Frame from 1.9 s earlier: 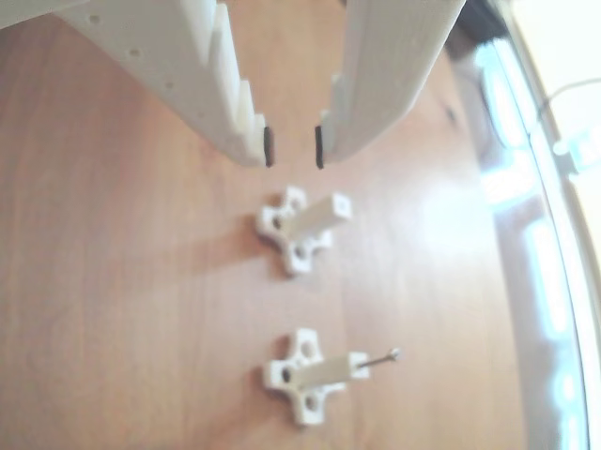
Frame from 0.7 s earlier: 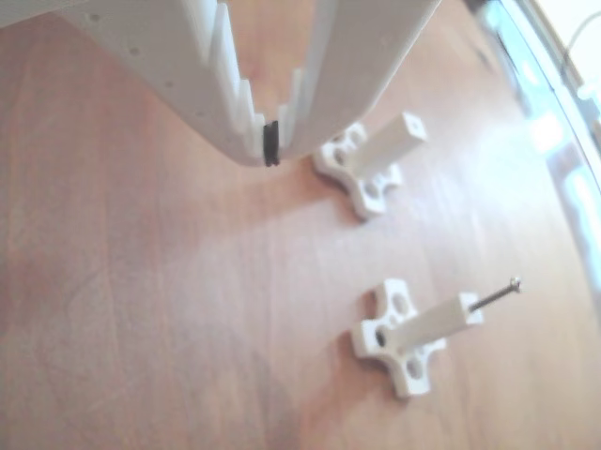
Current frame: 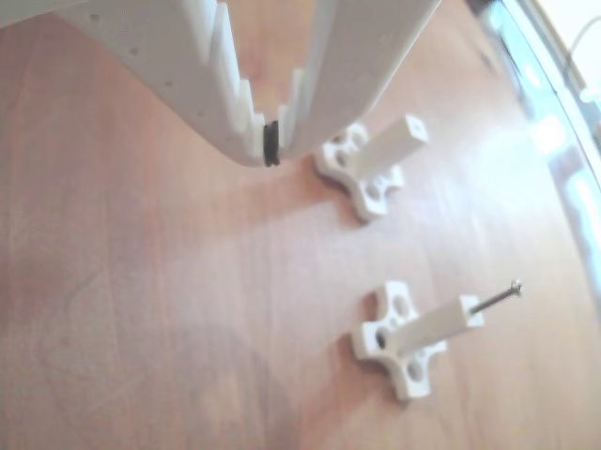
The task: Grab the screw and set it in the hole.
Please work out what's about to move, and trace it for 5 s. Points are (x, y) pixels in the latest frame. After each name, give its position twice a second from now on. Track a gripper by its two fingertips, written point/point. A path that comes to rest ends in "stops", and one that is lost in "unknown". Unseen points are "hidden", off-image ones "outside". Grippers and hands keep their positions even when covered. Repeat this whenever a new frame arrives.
metal screw: (497, 298) (487, 294) (456, 298) (444, 278) (411, 243) (368, 224) (340, 218) (328, 206) (317, 194) (310, 189) (305, 187)
white two-finger gripper: (269, 164)/(277, 163) (269, 164)/(277, 163) (269, 166)/(279, 165) (269, 168)/(287, 168) (270, 179)/(317, 179) (271, 187)/(345, 186) (271, 182)/(353, 181) (270, 176)/(353, 176) (270, 169)/(353, 171) stops

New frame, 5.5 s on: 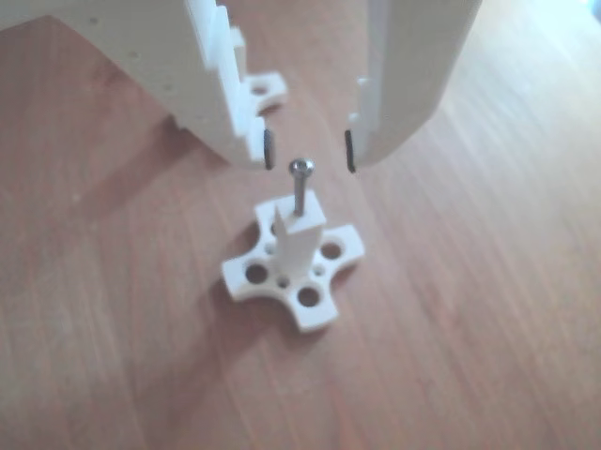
metal screw: (300, 186) (304, 180) (292, 172) (298, 161) (297, 155) (296, 152) (296, 153) (293, 156) (290, 166) stops
white two-finger gripper: (269, 167)/(353, 170) (269, 167)/(353, 170) (269, 168)/(353, 171) (269, 166)/(353, 169) (269, 167)/(353, 169) (269, 167)/(350, 170) (269, 167)/(343, 170) (269, 168)/(326, 170) (269, 168)/(318, 170) (269, 167)/(317, 169) (269, 168)/(303, 168)

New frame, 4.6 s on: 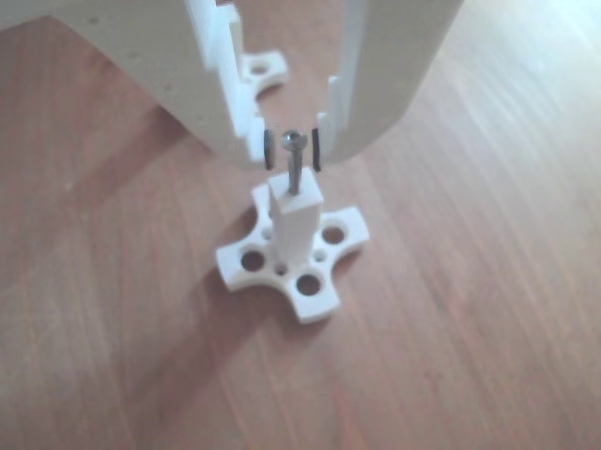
metal screw: (295, 160) (287, 163) (276, 164) (276, 165) stops
white two-finger gripper: (269, 167)/(317, 169) (269, 168)/(300, 168) (269, 168)/(287, 168) stops

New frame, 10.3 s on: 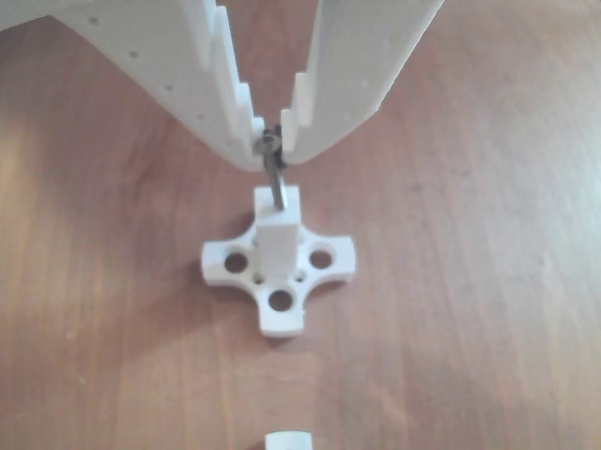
metal screw: (273, 170) (274, 171) (274, 172) (274, 172) (274, 173) (274, 173) (274, 172) (274, 169) (274, 165) (278, 160) (281, 159)
white two-finger gripper: (268, 168)/(285, 167) (268, 168)/(285, 167) (268, 168)/(285, 166) (268, 168)/(285, 166) (268, 168)/(285, 166) (268, 168)/(285, 166) (268, 168)/(285, 166) (268, 168)/(285, 166) (268, 167)/(286, 166) (269, 166)/(297, 167) (269, 166)/(320, 168)

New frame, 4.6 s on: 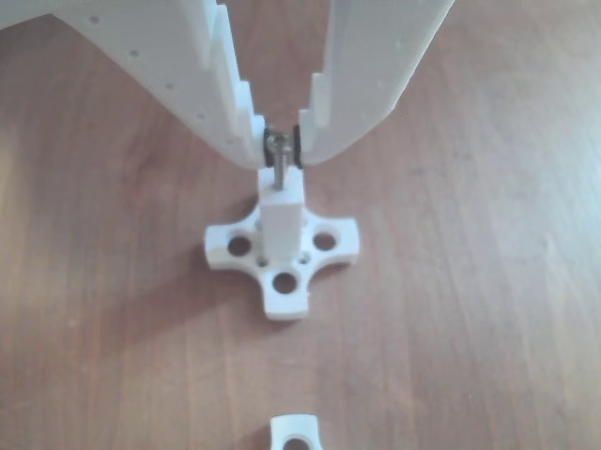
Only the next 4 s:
metal screw: (279, 159) (282, 159) (289, 141) (322, 131) (397, 112) (491, 86) (459, 116) (428, 134) (419, 133)
white two-finger gripper: (269, 166)/(300, 167) (269, 166)/(325, 168) (269, 166)/(341, 169) (269, 166)/(290, 165) (269, 165)/(277, 164) stops

